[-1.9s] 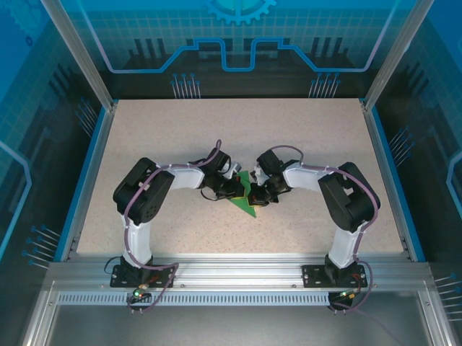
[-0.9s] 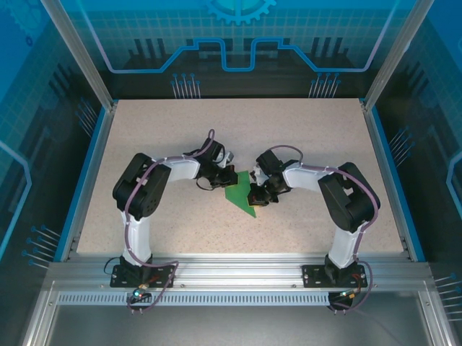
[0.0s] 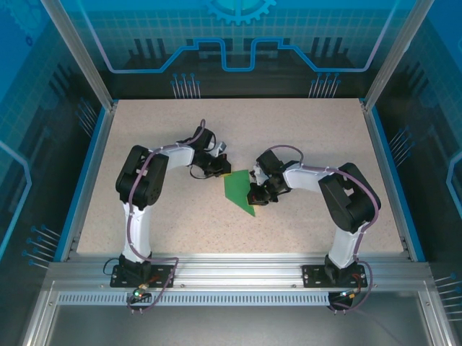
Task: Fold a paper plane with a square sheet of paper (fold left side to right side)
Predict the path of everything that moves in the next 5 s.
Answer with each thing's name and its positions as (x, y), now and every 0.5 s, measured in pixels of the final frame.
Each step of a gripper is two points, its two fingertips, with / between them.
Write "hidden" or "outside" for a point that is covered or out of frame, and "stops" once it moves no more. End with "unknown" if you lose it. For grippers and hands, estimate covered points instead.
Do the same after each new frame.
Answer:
green folded paper: (240, 190) (240, 190) (240, 190) (240, 190) (240, 190) (242, 187) (245, 172) (250, 150) (250, 150) (256, 153) hidden
robot's left gripper: (230, 173)/(230, 173) (219, 164)/(222, 163) (212, 170)/(220, 167) (226, 185)/(234, 181) (234, 185)/(242, 181) (246, 177)/(246, 176) (246, 145)/(246, 145) (248, 136)/(248, 136) (248, 138)/(249, 138) (226, 139)/(237, 134) (184, 133)/(206, 129)
robot's right gripper: (250, 205)/(250, 205) (250, 204)/(250, 204) (251, 193)/(257, 193) (264, 183)/(276, 186) (269, 179)/(280, 182) (269, 181)/(285, 187) (261, 186)/(273, 193) (256, 172)/(260, 178) (256, 155)/(257, 157) (261, 160)/(262, 161) (261, 170)/(264, 169)

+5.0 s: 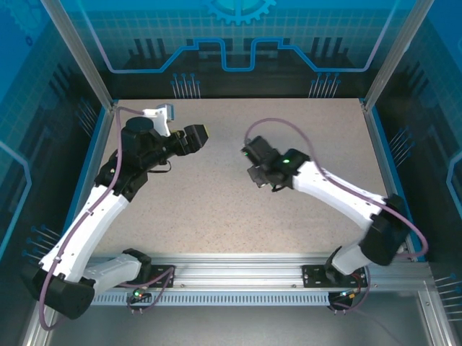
robot's left gripper: (184, 133)/(205, 129) (179, 136)/(201, 131) (185, 141)/(207, 136) (198, 153)/(217, 145) (226, 185)/(242, 177) (242, 190)/(250, 186) (248, 183)/(248, 183) (242, 182)/(242, 182) (242, 184)/(242, 184) (241, 185)/(241, 185) (237, 188)/(243, 187)
robot's right gripper: (261, 170)/(264, 169) (258, 179)/(260, 177) (245, 204)/(253, 191) (254, 192)/(273, 183) (274, 180)/(297, 183) (276, 178)/(297, 183) (276, 179)/(296, 182) (270, 179)/(279, 181) (257, 183)/(262, 185) (258, 183)/(261, 184) (262, 185)/(262, 185)

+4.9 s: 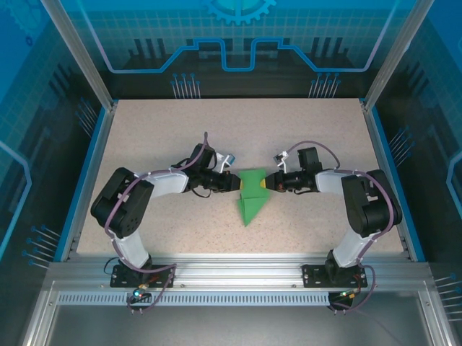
green folded paper: (253, 194) (248, 196) (243, 193) (242, 193) (242, 193) (241, 191) (239, 189) (236, 187) (232, 184) stops
robot's left gripper: (239, 188)/(242, 187) (236, 186)/(247, 189) (239, 207)/(253, 217) (236, 207)/(248, 216) (237, 210)/(241, 213) (240, 212)/(242, 213) (240, 207)/(242, 208) (238, 206)/(240, 206) (238, 200)/(239, 200) (233, 202)/(234, 202) (234, 203)/(235, 203)
robot's right gripper: (261, 185)/(261, 185) (257, 187)/(257, 187) (252, 184)/(252, 184) (249, 185)/(249, 185) (249, 186)/(249, 186) (248, 181)/(253, 183) (272, 172)/(284, 177) (266, 184)/(276, 188) (249, 186)/(259, 189) (243, 188)/(252, 191) (238, 185)/(246, 188)

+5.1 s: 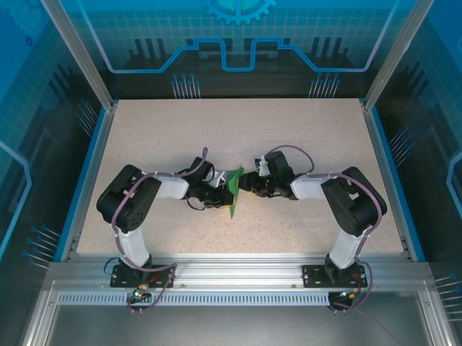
robot's left gripper: (234, 204)/(235, 204) (234, 204)/(236, 203) (234, 203)/(238, 202) (221, 192)/(230, 188) (226, 191)/(230, 188) (228, 187)/(228, 187) stops
robot's right gripper: (238, 185)/(245, 188) (234, 181)/(240, 184) (233, 182)/(239, 185) (233, 182)/(239, 185) (233, 182)/(239, 185) (233, 182)/(239, 186) (233, 182)/(239, 186) (238, 181)/(243, 183) (232, 172)/(235, 173) (233, 177)/(235, 178) (234, 179)/(237, 180)

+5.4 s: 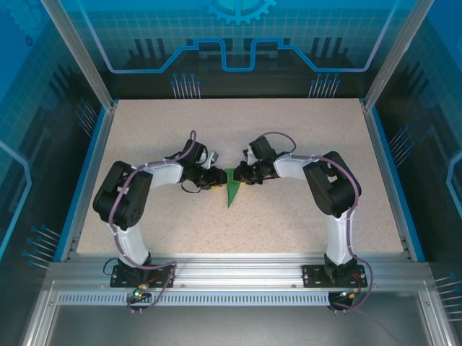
robot's left gripper: (222, 184)/(227, 182) (231, 189)/(233, 188) (236, 197)/(237, 196) (234, 202)/(236, 202) stops
robot's right gripper: (234, 179)/(237, 180) (234, 179)/(237, 180) (234, 180)/(237, 181) (234, 180)/(237, 181) (234, 179)/(236, 180) (238, 180)/(239, 180) (235, 190)/(235, 190) (232, 189)/(233, 190) (232, 190)/(233, 191) (233, 189)/(233, 189) (238, 179)/(238, 179)

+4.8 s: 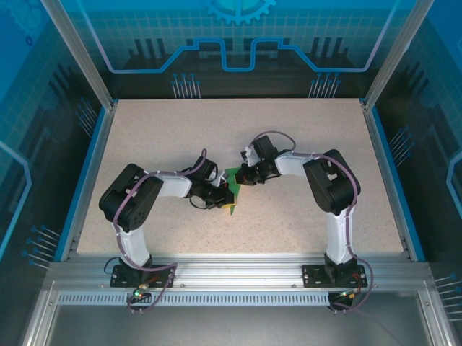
robot's right gripper: (236, 182)/(236, 183) (239, 177)/(239, 177) (243, 169)/(244, 169) (247, 161)/(248, 161) (248, 166)/(248, 166) (233, 186)/(234, 186) (234, 188)/(235, 188) stops

